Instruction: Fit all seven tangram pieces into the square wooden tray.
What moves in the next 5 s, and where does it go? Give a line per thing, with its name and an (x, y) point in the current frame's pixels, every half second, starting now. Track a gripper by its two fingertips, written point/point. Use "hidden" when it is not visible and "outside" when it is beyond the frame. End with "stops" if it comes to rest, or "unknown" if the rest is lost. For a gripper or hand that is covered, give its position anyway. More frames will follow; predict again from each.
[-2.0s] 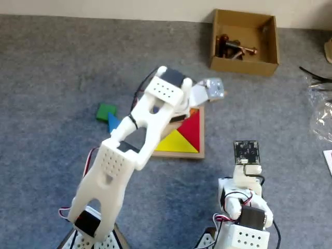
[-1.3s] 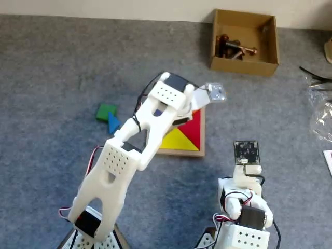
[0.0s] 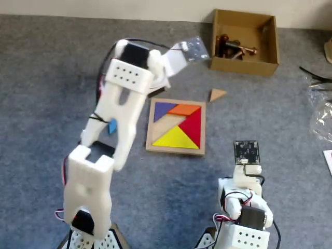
left gripper: (145, 91)/(147, 94) (101, 98)/(104, 101) (77, 105)/(81, 107) (84, 111)/(88, 113) (95, 115)/(111, 121) (103, 114)/(126, 122) (104, 106)/(127, 112) (102, 103)/(125, 110) (97, 104)/(120, 111) (100, 109)/(123, 118) (103, 114)/(126, 125)

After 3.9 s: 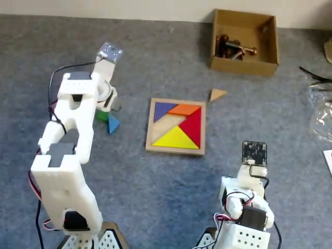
small blue triangle: (113, 123) (113, 123) (113, 123) (113, 123) (109, 123) (105, 122) (107, 122) (107, 122) (107, 122) (106, 123) (115, 120)
green square piece: (106, 113) hidden hidden hidden hidden hidden hidden hidden hidden hidden (103, 105)
left gripper: (96, 103)/(119, 109) (99, 108)/(122, 116) (102, 113)/(126, 123) (105, 118)/(129, 130) (100, 121)/(117, 130) (95, 124)/(106, 130) (100, 119)/(123, 123) (99, 121)/(123, 127) (100, 119)/(114, 121) (100, 119)/(110, 121) (111, 116)/(120, 119)

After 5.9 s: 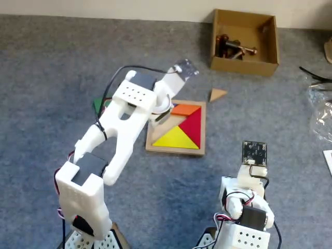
square wooden tray: (176, 127) (176, 127) (176, 127) (176, 127) (176, 127) (176, 127) (178, 128) (180, 129) stops
left gripper: (148, 113)/(156, 119) (156, 114)/(164, 120) (162, 115)/(170, 120) (168, 116)/(176, 120) (168, 120)/(176, 125) (168, 122)/(176, 127) (169, 121)/(179, 128) (170, 121)/(181, 130) (171, 120)/(184, 132) (168, 116)/(173, 121) (167, 117)/(171, 120)

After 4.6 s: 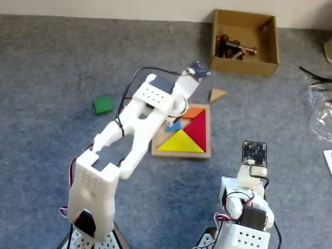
left gripper: (167, 115)/(171, 118) (167, 117)/(170, 120) (167, 120)/(170, 123) (167, 122)/(171, 125) (172, 123)/(175, 126) (174, 123)/(177, 126) (174, 123)/(177, 127) (174, 123)/(177, 127) (174, 123)/(177, 127) (173, 124)/(177, 127) (171, 122)/(174, 125)

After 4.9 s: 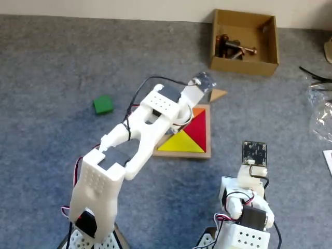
left gripper: (172, 124)/(175, 127) (167, 114)/(170, 117) (163, 121)/(167, 124) (162, 125)/(165, 128) (162, 125)/(165, 128) (161, 128)/(165, 131) (160, 130)/(164, 133) (161, 130)/(165, 133) (164, 132)/(168, 135) (168, 133)/(171, 136) (168, 133)/(171, 136)

